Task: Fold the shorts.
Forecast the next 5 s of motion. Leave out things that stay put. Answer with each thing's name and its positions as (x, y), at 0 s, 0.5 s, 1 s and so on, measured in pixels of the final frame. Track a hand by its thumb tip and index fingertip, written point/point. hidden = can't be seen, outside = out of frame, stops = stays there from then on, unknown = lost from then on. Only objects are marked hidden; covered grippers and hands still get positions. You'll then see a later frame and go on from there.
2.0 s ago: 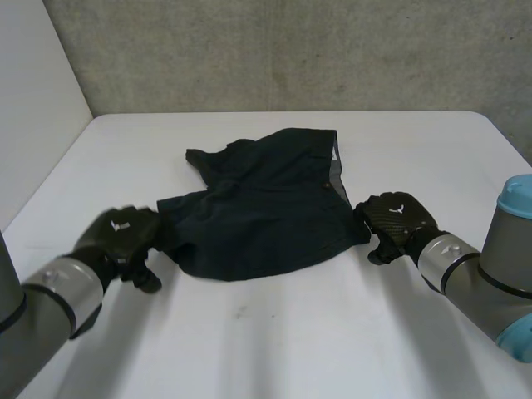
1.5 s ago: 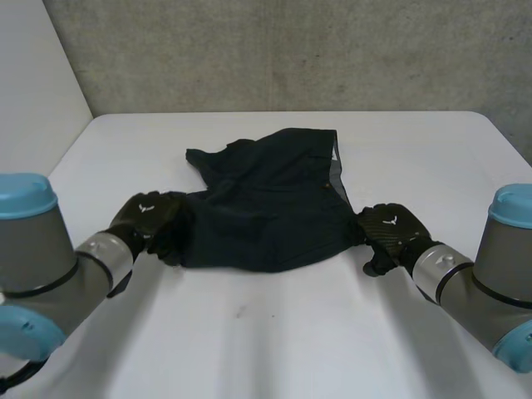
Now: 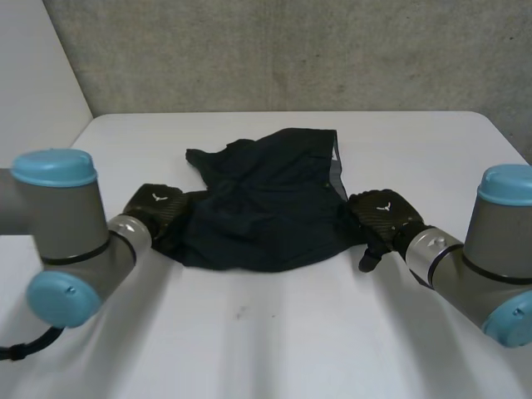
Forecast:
dark shorts: (267, 204) (266, 204) (264, 207) (263, 208) (264, 209) (268, 190) (273, 254) (275, 259) (275, 259) (276, 173) (274, 101)
left robot hand: (172, 249)/(193, 202) (156, 263)/(179, 214) (158, 284)/(176, 238) (163, 285)/(179, 241) (166, 276)/(182, 236) (139, 239)/(155, 199) (148, 298)/(163, 263) (150, 281)/(168, 246) (150, 276)/(163, 244) (149, 278)/(160, 249) outside
right robot hand: (364, 268)/(344, 207) (358, 258)/(340, 206) (356, 242)/(341, 201) (357, 241)/(342, 202) (356, 250)/(341, 209) (375, 209)/(358, 172) (368, 284)/(349, 242) (387, 343)/(335, 277) (371, 377)/(343, 308) (370, 344)/(347, 300) outside

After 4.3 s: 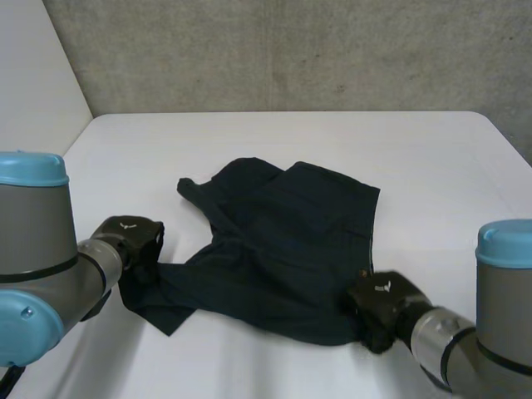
dark shorts: (274, 258) (278, 46) (267, 184) (273, 208) (279, 233) (277, 236) (276, 235) (287, 239) (306, 244) (313, 250) (301, 255)
left robot hand: (149, 278)/(160, 249) outside (144, 218)/(148, 190) (170, 198)/(176, 174) (196, 178)/(205, 158) (219, 170)/(229, 127) (189, 214)/(204, 169) (176, 234)/(194, 179) (175, 236)/(192, 166) (196, 243)/(211, 165) (250, 256)/(260, 182)
right robot hand: (370, 344)/(347, 300) outside (347, 221)/(328, 188) (361, 223)/(344, 193) (374, 224)/(360, 198) (367, 202)/(349, 154) (373, 271)/(361, 214) (373, 276)/(358, 222) (370, 240)/(346, 195) (365, 222)/(338, 178) (360, 232)/(338, 174)

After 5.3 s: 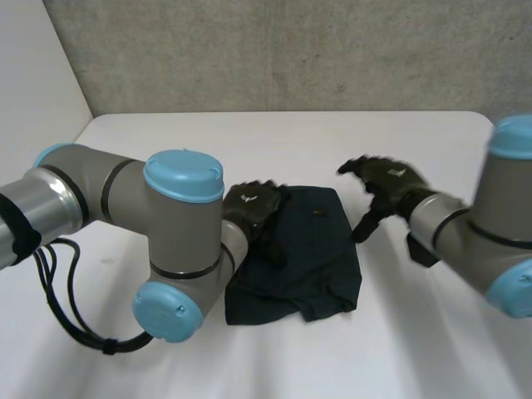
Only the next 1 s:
dark shorts: (293, 258) (278, 263) (278, 261)
left robot hand: (282, 263)/(289, 192) (224, 264)/(240, 225) (144, 172)/(151, 74)
right robot hand: (357, 239)/(338, 171) (327, 255)/(305, 212) (428, 137)/(423, 39)

